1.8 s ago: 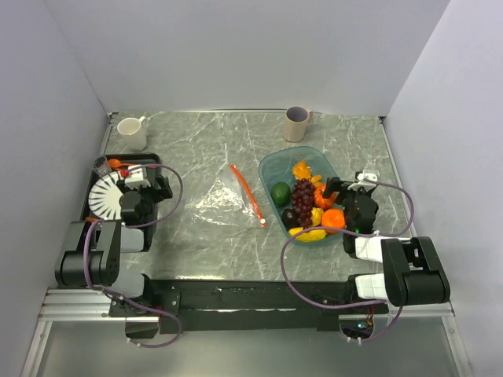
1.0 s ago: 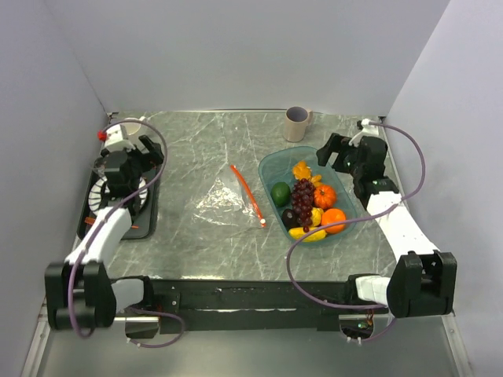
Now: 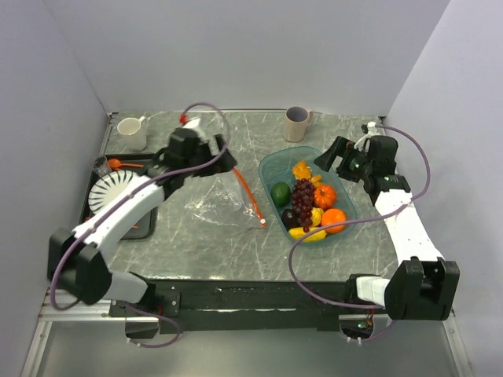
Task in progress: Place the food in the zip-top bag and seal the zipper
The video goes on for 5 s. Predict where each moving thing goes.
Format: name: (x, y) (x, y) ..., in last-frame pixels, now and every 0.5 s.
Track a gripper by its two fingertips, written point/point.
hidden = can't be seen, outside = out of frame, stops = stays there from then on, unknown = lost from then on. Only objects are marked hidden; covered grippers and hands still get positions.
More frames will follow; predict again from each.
clear zip-top bag with orange zipper: (222, 203) (222, 203) (222, 203) (221, 204) (218, 206) (216, 206) (215, 206) stops
robot's left gripper: (211, 167)/(234, 162) (203, 212)/(227, 203) (199, 219)/(221, 206) (192, 222)/(214, 208) (189, 222)/(212, 210) (189, 212)/(212, 200) (211, 184)/(238, 177) (223, 195)/(250, 195) (221, 197)/(247, 199) (229, 199)/(238, 199) (232, 192)/(232, 192)
robot's right gripper: (315, 161)/(335, 168) (275, 172)/(294, 172) (243, 195)/(262, 193) (237, 197)/(256, 193) (237, 203)/(247, 201) (238, 208)/(241, 207) (278, 175)/(284, 176) (301, 173)/(307, 175) (302, 176)/(308, 178) (300, 177)/(306, 179) (284, 184)/(287, 185)

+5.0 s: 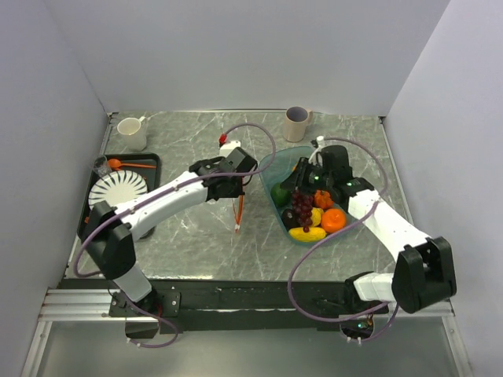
bunch of purple grapes: (303, 203) (303, 203) (303, 203) (303, 203) (303, 203) (303, 203) (303, 203) (303, 204) (301, 202) (298, 198) (276, 194)
robot's left gripper: (232, 191)/(232, 191) (231, 199)/(231, 199) (235, 197)/(235, 197) (213, 188)/(213, 188) (211, 193)/(211, 193) (218, 191)/(218, 191) (223, 197)/(223, 197) stops
robot's right gripper: (280, 186)/(283, 187) (249, 194)/(254, 195) (239, 198)/(243, 199) (243, 202)/(243, 202) (244, 197)/(246, 197) (271, 172)/(292, 178) (295, 185)/(318, 193) (294, 198)/(314, 204) (299, 200)/(302, 200) (297, 190)/(300, 190) (277, 184)/(279, 184)

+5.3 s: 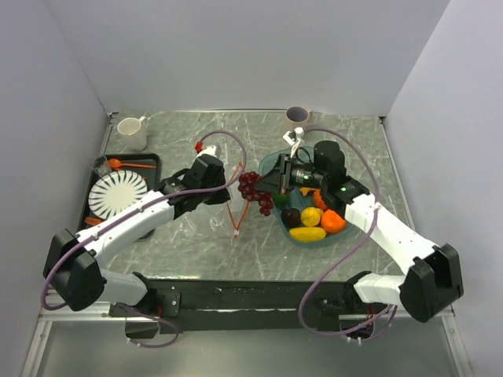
clear zip-top bag with orange zipper: (216, 206) (219, 206) (227, 209) (236, 211) (238, 212) (238, 210) (232, 209) (222, 209) (222, 209) (221, 208) (217, 205)
bunch of purple grapes: (255, 192) (244, 195) (248, 197) (253, 200) (252, 204) (245, 210) (230, 218) (211, 224) (211, 224) (210, 223) (206, 222)
robot's left gripper: (228, 195)/(228, 195) (229, 193)/(229, 193) (226, 191)/(226, 191) (241, 200)/(241, 200) (244, 203)/(244, 203) (239, 200)/(239, 200) (224, 193)/(224, 193) (219, 196)/(219, 196) stops
robot's right gripper: (253, 186)/(254, 185) (241, 187)/(242, 187) (246, 194)/(248, 195) (244, 190)/(247, 191) (242, 193)/(244, 195) (240, 201)/(248, 202) (248, 195)/(258, 196) (251, 213)/(262, 214) (244, 217)/(256, 220) (238, 214)/(247, 216) (240, 206)/(240, 206)

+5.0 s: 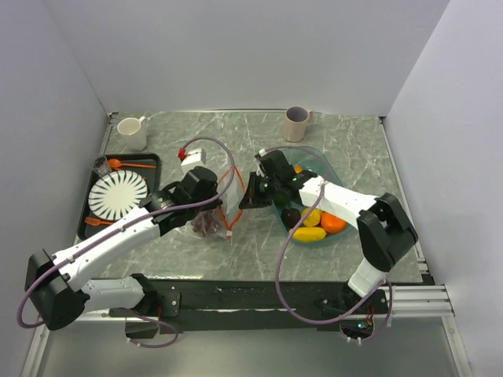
clear zip-top bag with orange zipper: (217, 205) (215, 185) (211, 195) (211, 200) stops
bunch of purple grapes: (206, 221) (210, 199) (199, 212) (194, 221) stops
knobbly yellow-orange ginger piece: (303, 180) (303, 180) hidden hidden (303, 180) (303, 180) (303, 180) (302, 179) (298, 173) (294, 170) (286, 172)
robot's left gripper: (217, 194)/(217, 194) (195, 187)/(195, 187) (193, 176)/(193, 176) (211, 188)/(211, 188) (217, 186)/(217, 186) stops
robot's right gripper: (240, 207)/(240, 207) (233, 179)/(233, 179) (234, 192)/(237, 192) (257, 185)/(280, 187) (290, 182)/(313, 190) (288, 175)/(308, 188) (292, 178)/(309, 194) (294, 179)/(309, 194) (298, 186)/(298, 186) (300, 174)/(300, 174) (296, 181)/(296, 181)

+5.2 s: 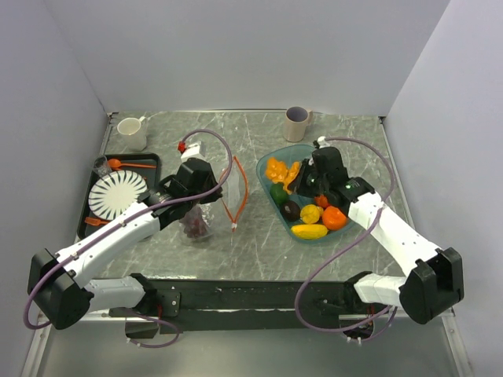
knobbly yellow-orange ginger piece: (283, 173) (265, 181) (247, 189) (230, 200) (220, 206) stops
small orange pumpkin: (325, 197) (325, 197) (325, 197) (325, 197) (325, 197) (325, 197) (325, 197) (325, 197) (326, 196) (322, 192) (314, 187)
robot's right gripper: (290, 187)/(290, 187) (266, 186)/(266, 186) (254, 199)/(254, 199) (247, 201)/(251, 200) (259, 185)/(271, 185) (292, 191)/(312, 196) (315, 185)/(338, 196) (320, 189)/(340, 202) (317, 192)/(336, 204) (316, 189)/(330, 197) (309, 186)/(323, 194)

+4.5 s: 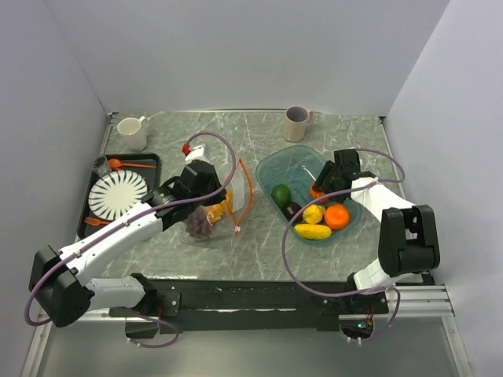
small orange pumpkin: (321, 192) (314, 187) (296, 178) (262, 182) (243, 188) (230, 203) (215, 210) stops
round yellow fruit: (314, 214) (314, 214) (314, 214) (314, 214) (314, 214) (314, 214) (314, 214) (314, 214) (313, 214) (311, 213) (309, 203)
robot's left gripper: (225, 191)/(225, 191) (225, 191)/(225, 191) (225, 191)/(225, 191) (226, 191)/(226, 191) (224, 189)/(224, 189) (216, 188)/(216, 188) (204, 184)/(204, 184) (211, 186)/(211, 186) stops
robot's right gripper: (315, 188)/(330, 197) (309, 186)/(323, 193) (292, 177)/(307, 182) (257, 185)/(272, 186) (234, 194)/(250, 193) (223, 192)/(244, 188) (275, 173)/(300, 175) (291, 194)/(316, 197) (303, 206)/(327, 210) (308, 213)/(317, 214) (311, 205)/(313, 206)

